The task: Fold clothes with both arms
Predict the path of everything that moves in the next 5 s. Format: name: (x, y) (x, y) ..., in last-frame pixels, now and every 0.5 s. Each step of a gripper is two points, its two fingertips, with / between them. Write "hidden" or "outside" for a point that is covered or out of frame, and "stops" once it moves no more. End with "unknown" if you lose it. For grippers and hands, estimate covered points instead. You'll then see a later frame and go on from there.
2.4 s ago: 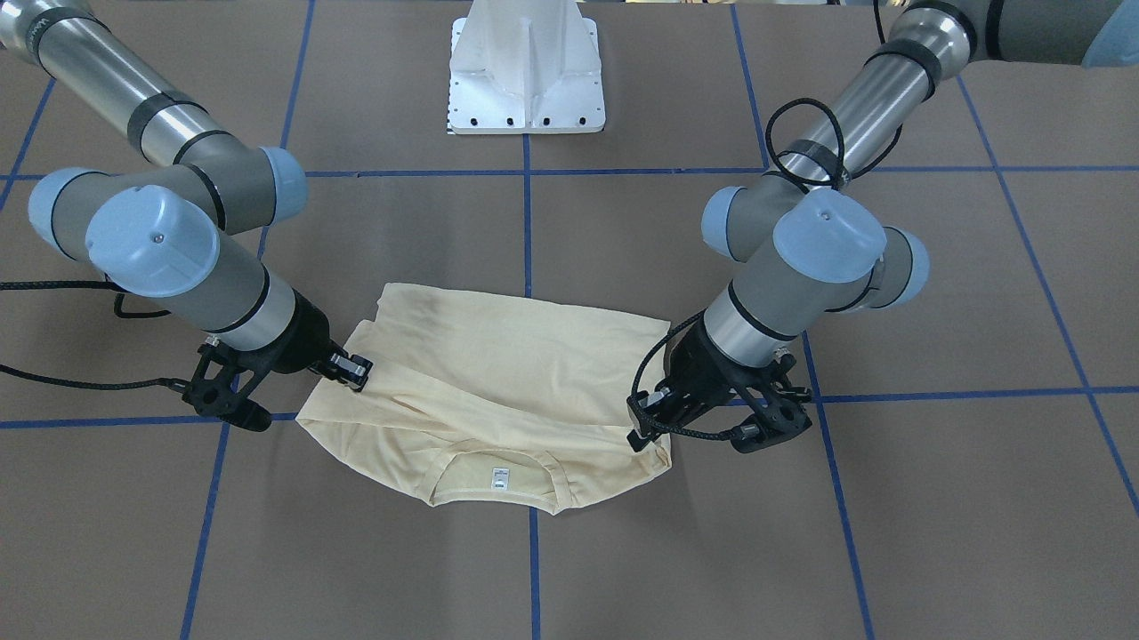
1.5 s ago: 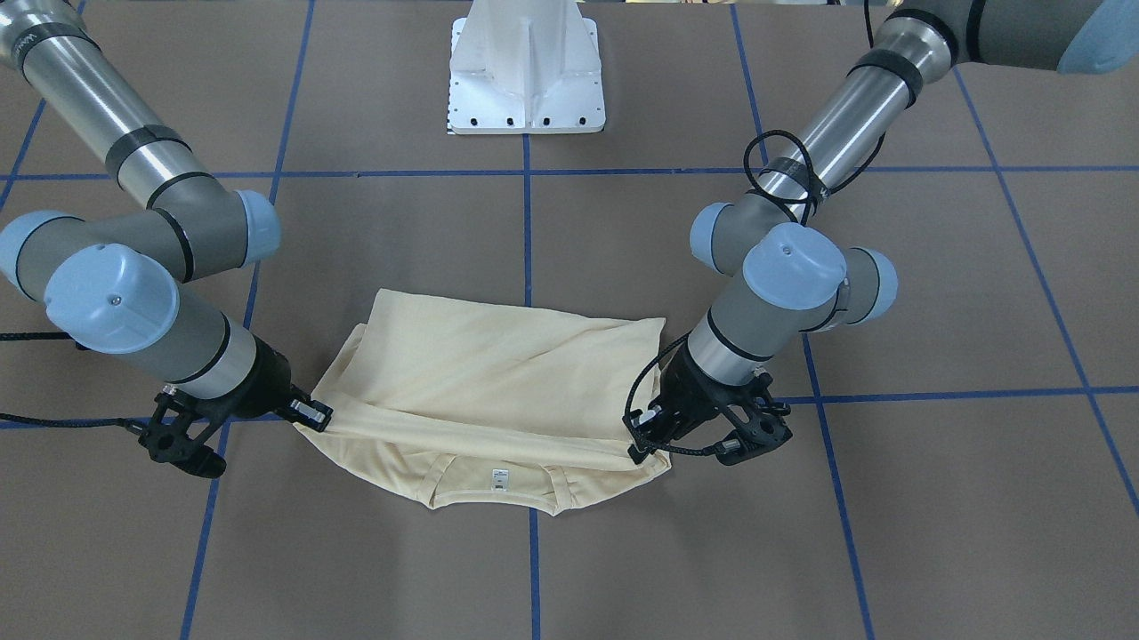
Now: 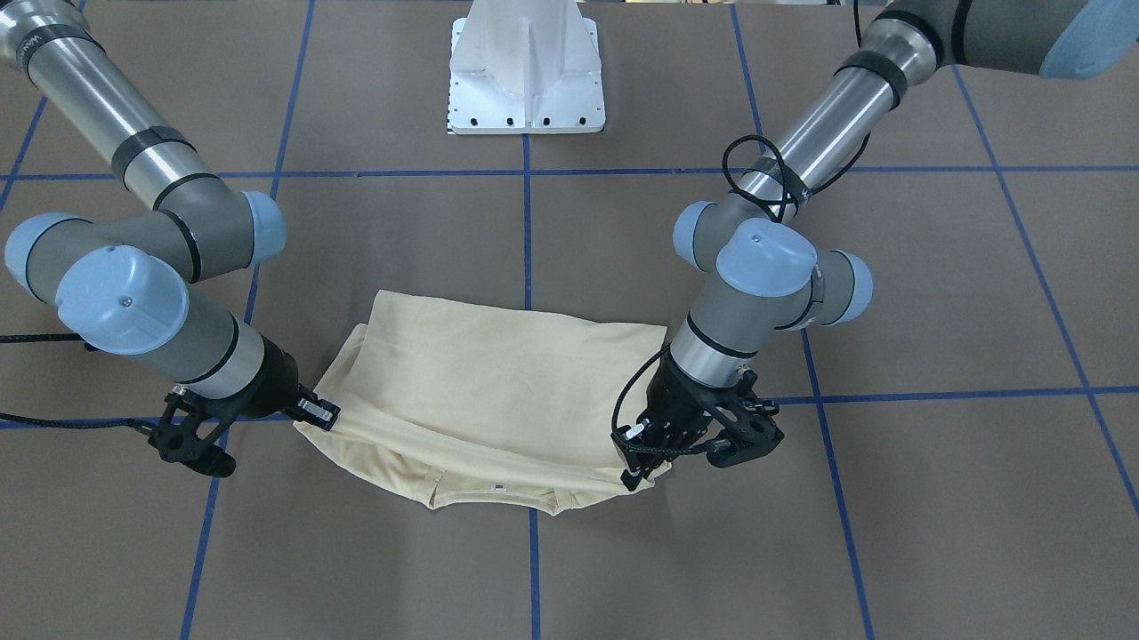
cream T-shirt: (496, 400) (498, 403) (498, 404) (498, 404) (498, 404) (498, 404) (498, 404) (498, 404) (499, 403) (500, 399) (510, 360)
robot's left gripper: (627, 484)/(625, 484) (630, 479)/(619, 482) (653, 466)/(605, 477) (666, 407)/(612, 414) (673, 360)/(618, 364) (669, 343)/(613, 347) (669, 343)/(613, 348) (669, 344)/(614, 348) (672, 344)/(616, 348) (673, 344)/(618, 348) (681, 337)/(627, 341)
robot's right gripper: (331, 423)/(330, 422) (335, 422)/(332, 420) (350, 433)/(304, 412) (362, 400)/(309, 385) (406, 310)/(353, 306) (423, 295)/(371, 290) (417, 303)/(364, 298) (418, 308)/(367, 302) (408, 308)/(387, 306) (410, 294)/(406, 294) (455, 237)/(452, 237)

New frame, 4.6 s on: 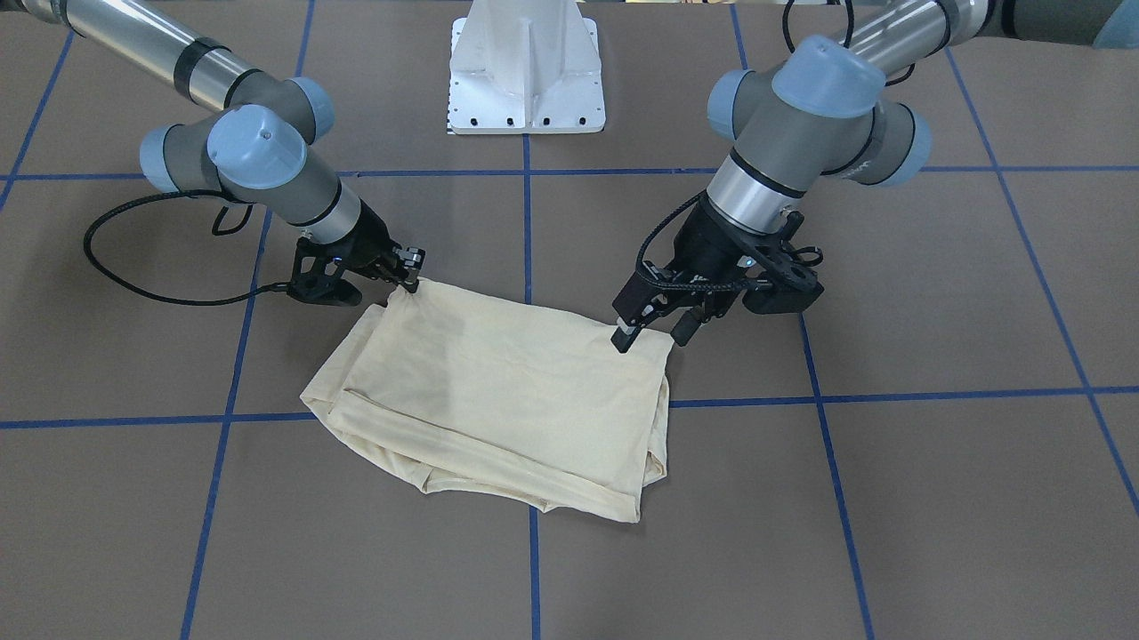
cream T-shirt: (500, 398) (512, 354) (524, 310) (532, 287) stops
robot's left gripper: (674, 343)/(619, 348) (683, 336)/(629, 340) (695, 331)/(642, 336) (700, 320)/(648, 324) (690, 314)/(638, 317) (678, 328)/(628, 333) (680, 337)/(633, 345) (680, 342)/(635, 351) (675, 343)/(633, 352) (676, 345)/(636, 354) (654, 352)/(649, 353)
robot's right gripper: (415, 289)/(411, 289) (463, 227)/(459, 227) (523, 169)/(519, 169) (554, 151)/(550, 150) (569, 158)/(533, 156) (556, 203)/(505, 199) (551, 219)/(499, 214) stops

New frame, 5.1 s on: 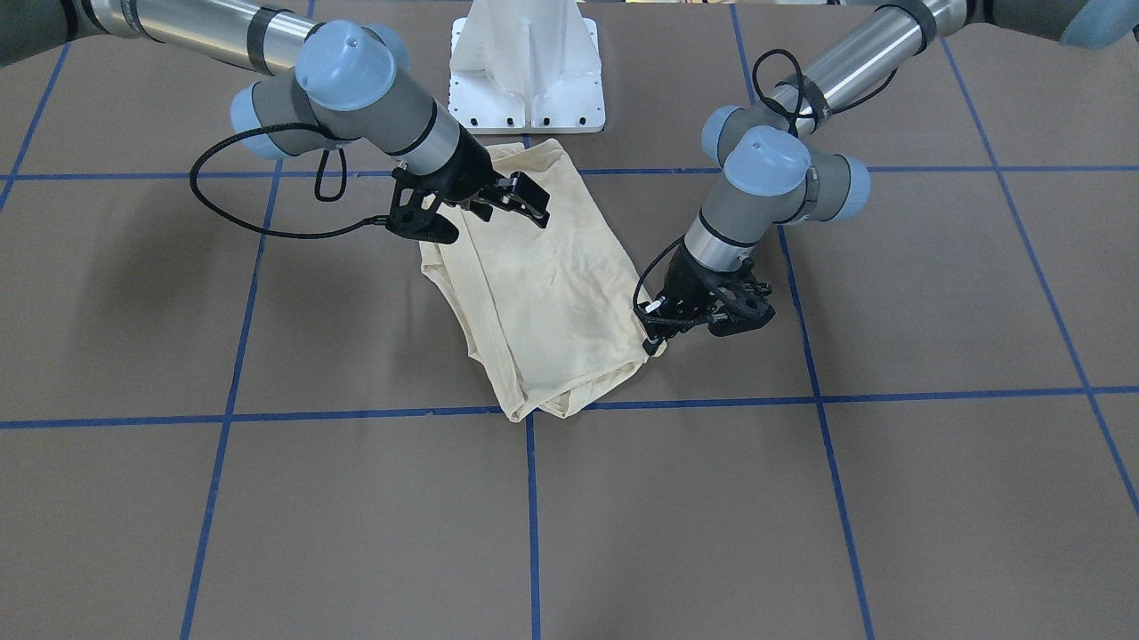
cream T-shirt: (536, 286) (534, 303) (531, 319) (541, 345) (555, 367) stops
robot's left gripper: (649, 352)/(648, 352) (630, 364)/(629, 364) (608, 416)/(607, 416) (620, 467)/(619, 468) (655, 492)/(652, 493) (695, 464)/(662, 477) (753, 377)/(706, 389) (780, 316)/(735, 326) stops
robot's right gripper: (545, 224)/(493, 218) (541, 228)/(489, 222) (530, 237)/(479, 230) (525, 245)/(474, 238) (525, 249)/(474, 242) (524, 255)/(469, 258) (520, 259)/(461, 270) (535, 251)/(476, 261) (534, 243)/(476, 252) (522, 246)/(466, 256) (517, 252)/(462, 262)

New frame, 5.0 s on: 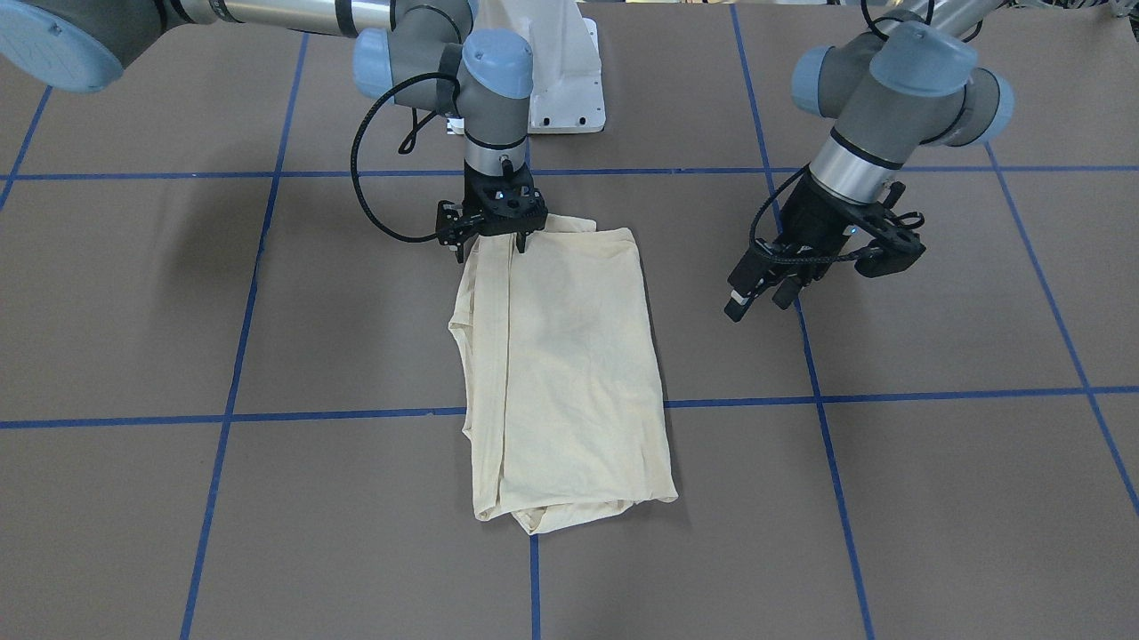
robot's left gripper: (776, 308)/(732, 318) (773, 307)/(728, 317) (766, 305)/(720, 314) stops
robot's right gripper: (518, 252)/(462, 261) (512, 255)/(456, 263) (499, 262)/(443, 270) (461, 279)/(402, 286) (404, 263)/(339, 273) (470, 291)/(406, 307) (516, 326)/(459, 343) (518, 329)/(482, 341) (513, 325)/(489, 333) (491, 329)/(491, 329) (443, 320)/(443, 320)

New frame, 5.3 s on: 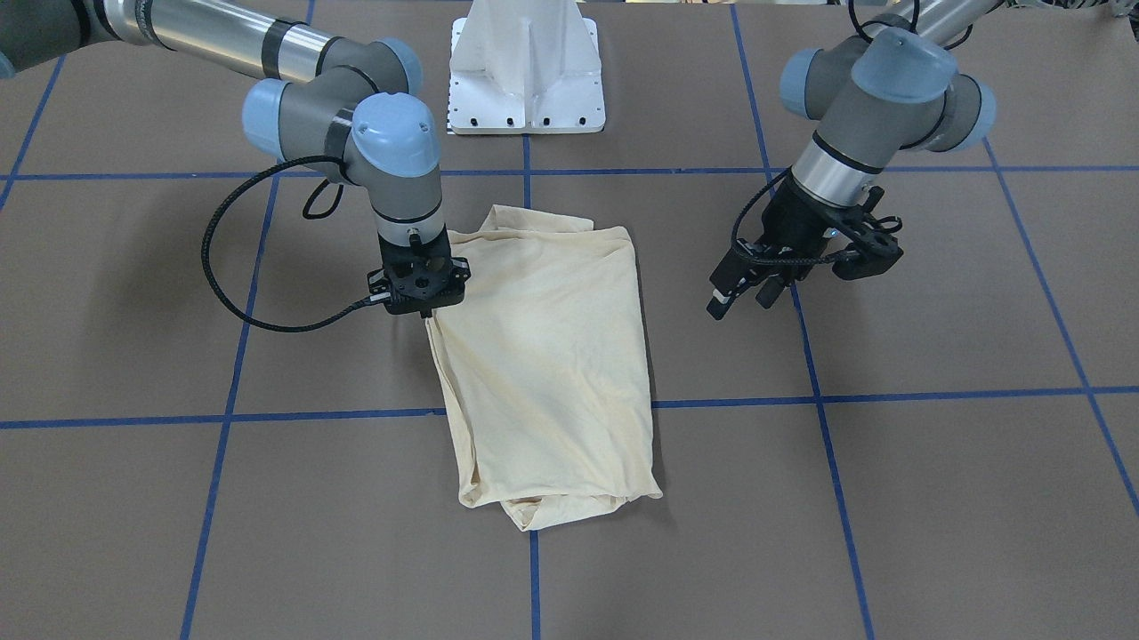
robot's left gripper: (759, 308)/(713, 317) (757, 310)/(711, 319) (738, 295)/(693, 302) (665, 254)/(625, 258) (637, 243)/(598, 250) (633, 243)/(594, 252) (620, 246)/(584, 254) (603, 243)/(592, 245) stops
robot's right gripper: (421, 311)/(421, 311) (437, 313)/(402, 317) (469, 305)/(403, 313) (491, 268)/(426, 272) (499, 255)/(434, 259) (499, 255)/(435, 259) (499, 255)/(434, 259) (500, 254)/(435, 258) (515, 239)/(454, 238) (522, 232)/(468, 222) (505, 240)/(455, 219)

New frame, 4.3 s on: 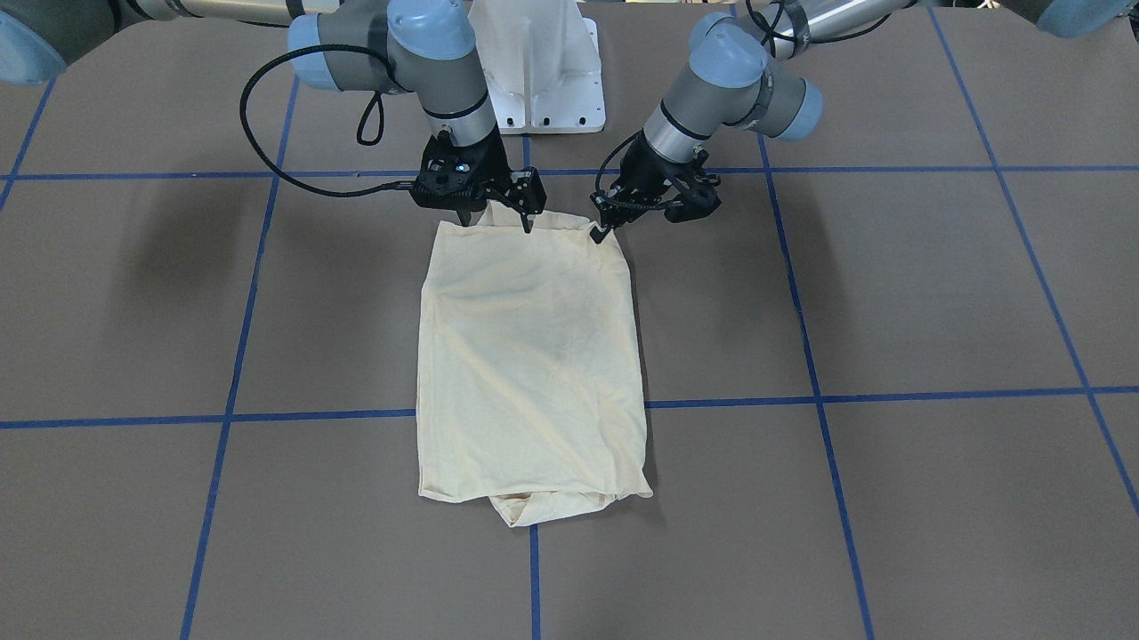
robot's right gripper: (527, 231)/(470, 225) (509, 238)/(458, 221) (503, 240)/(455, 219) (504, 238)/(458, 215) (506, 241)/(460, 217) (506, 242)/(461, 218) (503, 240)/(467, 221) (503, 239)/(470, 220) (503, 237)/(474, 221) (497, 229)/(488, 224) (492, 226)/(491, 226)

